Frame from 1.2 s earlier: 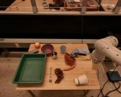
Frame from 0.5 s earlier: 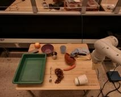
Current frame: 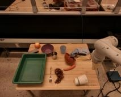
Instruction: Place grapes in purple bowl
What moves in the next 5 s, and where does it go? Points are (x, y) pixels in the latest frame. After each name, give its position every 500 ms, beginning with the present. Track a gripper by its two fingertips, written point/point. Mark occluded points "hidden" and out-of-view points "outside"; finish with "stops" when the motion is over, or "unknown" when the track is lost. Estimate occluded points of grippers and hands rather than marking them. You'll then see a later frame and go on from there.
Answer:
robot's right gripper: (93, 69)/(90, 57) (93, 69)/(90, 57) (93, 69)/(90, 57) (88, 67)/(84, 56) (77, 66)/(71, 57) (71, 67)/(63, 59) (70, 68)/(62, 59) (69, 67)/(59, 61) (64, 68)/(54, 65) (65, 71)/(55, 69) (61, 73)/(55, 72)

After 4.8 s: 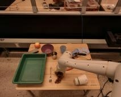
bunch of dark red grapes: (59, 75) (57, 77) (58, 64) (54, 54) (49, 44) (46, 39) (46, 41) (47, 44) (47, 46) (48, 47) (49, 48)
robot's right gripper: (63, 73)/(55, 72) (57, 72)/(56, 72) (58, 64)/(57, 63) (57, 48)/(56, 48) (49, 39)/(48, 38) (47, 37)/(46, 37) (48, 42)/(48, 41) (48, 44)/(48, 43) (48, 45)/(48, 44) (49, 47)/(45, 42) (52, 49)/(46, 40)

